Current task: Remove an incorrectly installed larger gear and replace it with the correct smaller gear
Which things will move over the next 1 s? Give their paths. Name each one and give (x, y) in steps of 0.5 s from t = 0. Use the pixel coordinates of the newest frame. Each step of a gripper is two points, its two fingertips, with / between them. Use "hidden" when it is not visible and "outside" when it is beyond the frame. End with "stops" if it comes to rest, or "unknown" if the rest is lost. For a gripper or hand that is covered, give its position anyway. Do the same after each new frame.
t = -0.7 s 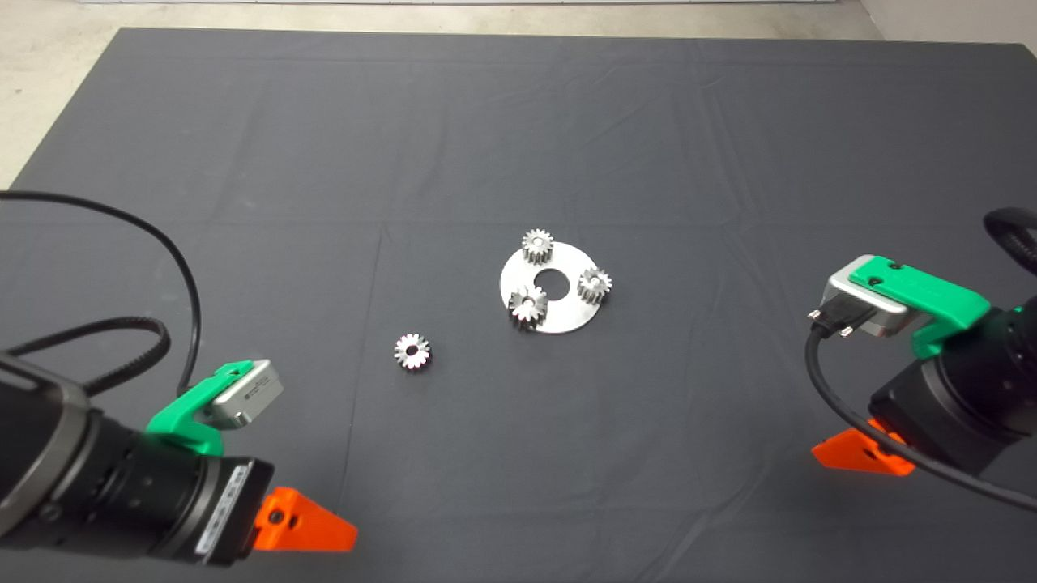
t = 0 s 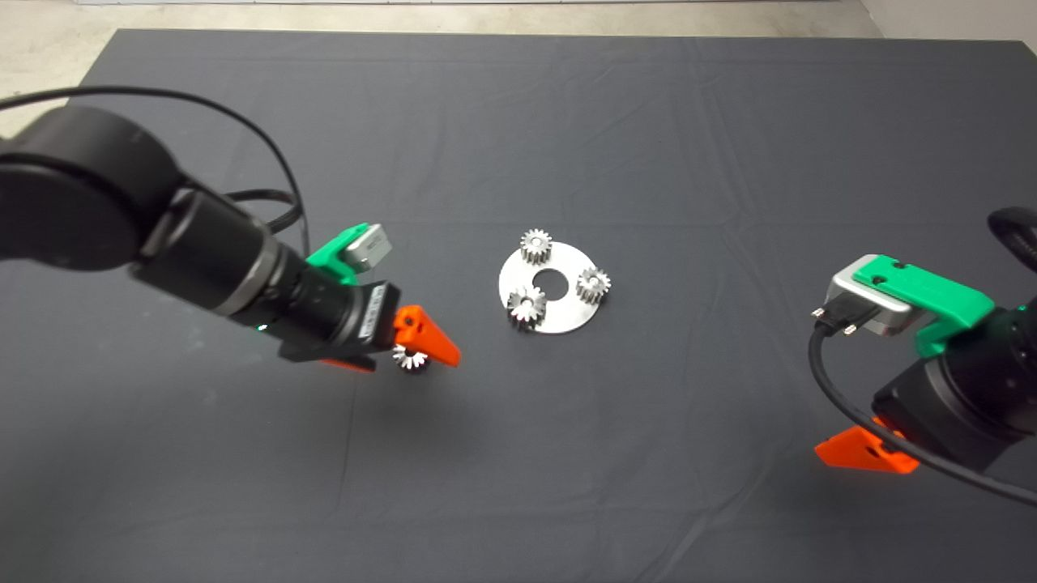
robot's left gripper: (362, 383)/(434, 370) (430, 340)/(505, 339) (468, 304)/(543, 305)
robot's right gripper: (834, 457)/(912, 395) (857, 431)/(947, 388) (863, 429)/(955, 391)

